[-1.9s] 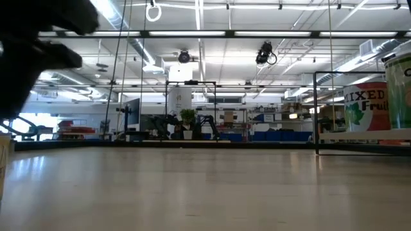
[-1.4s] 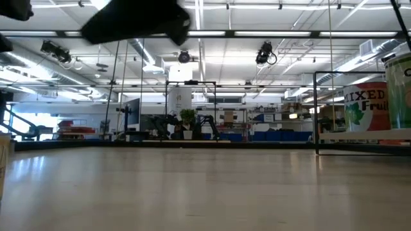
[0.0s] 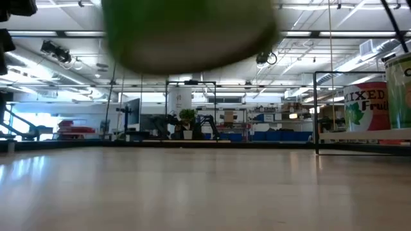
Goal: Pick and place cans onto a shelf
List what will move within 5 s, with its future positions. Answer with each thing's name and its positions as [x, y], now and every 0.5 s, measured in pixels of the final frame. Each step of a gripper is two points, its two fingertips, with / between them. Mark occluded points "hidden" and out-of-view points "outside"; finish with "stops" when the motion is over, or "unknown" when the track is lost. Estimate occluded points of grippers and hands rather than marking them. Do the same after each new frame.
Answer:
robot's left gripper: [2, 74]/outside [80, 27]/[82, 7] [111, 14]/outside outside outside outside outside [168, 1]/outside outside outside outside
robot's right gripper: [139, 72]/[139, 73] outside outside outside outside outside outside outside outside outside outside

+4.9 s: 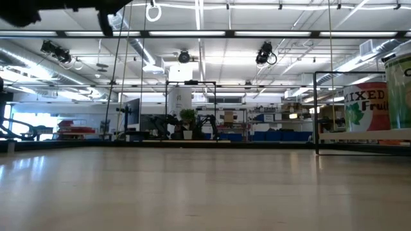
robot's left gripper: outside [117, 16]/[117, 16] [106, 28]/[106, 28] [97, 9]/[97, 9] [96, 34]/[96, 34] [99, 37]/[98, 36] [102, 42]/[101, 41] [102, 53]/[102, 52] [103, 49]/[102, 48] stops
robot's right gripper: outside outside outside outside [332, 4]/[331, 5] [323, 30]/[323, 31] [326, 40]/[326, 41] stops

